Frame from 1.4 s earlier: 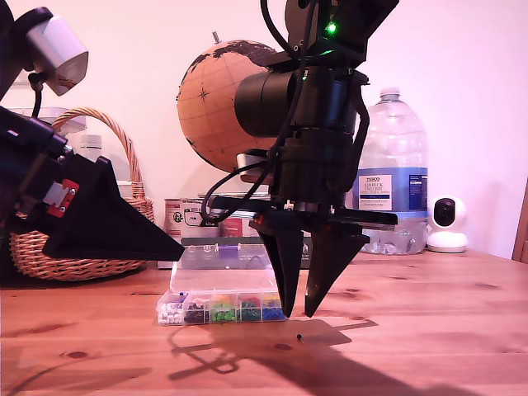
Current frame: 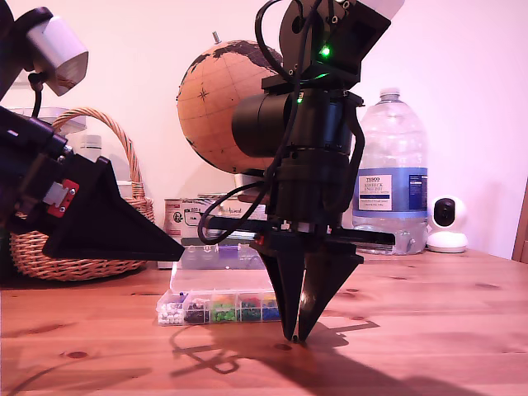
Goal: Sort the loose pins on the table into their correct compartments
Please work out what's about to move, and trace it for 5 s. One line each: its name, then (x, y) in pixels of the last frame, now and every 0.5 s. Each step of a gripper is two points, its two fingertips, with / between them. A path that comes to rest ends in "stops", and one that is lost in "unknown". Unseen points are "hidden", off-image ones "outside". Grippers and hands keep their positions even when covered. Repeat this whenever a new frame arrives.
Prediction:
small black pin: (295, 339) (297, 340) (304, 343) (281, 303) (237, 246) (207, 233) (192, 253) (189, 274) (191, 285) (195, 297) (199, 296)
robot's right gripper: (290, 342)/(300, 342) (295, 343)/(297, 343) (301, 346)/(303, 345) (288, 309)/(290, 309) (231, 245)/(232, 245) (205, 234)/(207, 234) (189, 264)/(190, 264) (187, 273)/(188, 273) (189, 289)/(190, 289) (194, 298)/(195, 298) (196, 297)/(197, 297)

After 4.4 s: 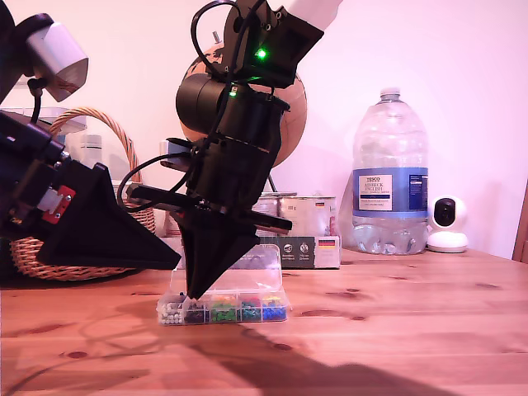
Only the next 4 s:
robot's left gripper: (176, 265)/(176, 265) (176, 265)/(176, 265) (176, 265)/(176, 265) (176, 265)/(176, 265) (177, 265)/(177, 265) (162, 169)/(162, 168) (85, 143)/(85, 143) (32, 137)/(32, 137) (20, 115)/(20, 114)
robot's right gripper: (192, 299)/(193, 299) (196, 297)/(197, 297) (191, 297)/(202, 297) (200, 300)/(202, 300) (197, 234)/(198, 234) (241, 196)/(242, 196) (301, 147)/(301, 147) (432, 186)/(433, 186) (475, 148)/(476, 148)

